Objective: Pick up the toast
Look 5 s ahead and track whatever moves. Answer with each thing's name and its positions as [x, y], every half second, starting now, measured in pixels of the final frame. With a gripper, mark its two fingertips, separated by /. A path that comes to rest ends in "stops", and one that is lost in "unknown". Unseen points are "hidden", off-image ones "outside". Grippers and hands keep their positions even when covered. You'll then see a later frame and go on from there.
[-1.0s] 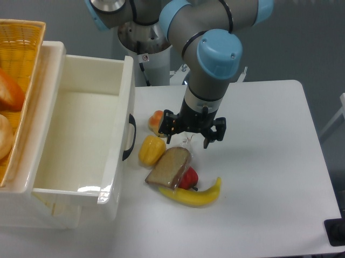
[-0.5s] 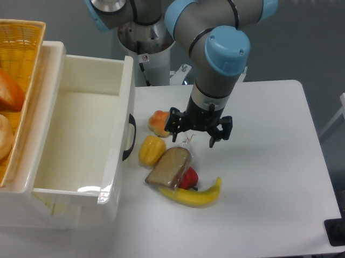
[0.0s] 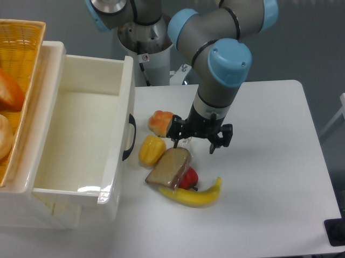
wrapped toast slice: [169, 168] [169, 168] [169, 168] [169, 168] [169, 168] [169, 168] [169, 168] [168, 168] [166, 169] [169, 170] [176, 170]
gripper: [210, 151]/[176, 145] [206, 159]/[175, 153] [200, 161]/[172, 151] [196, 161]/[168, 150] [199, 162]/[172, 152] [198, 166]/[173, 155] [196, 165]/[171, 154] [192, 163]/[174, 155] [187, 162]/[176, 157] [186, 160]/[178, 157] [193, 157]/[185, 154]

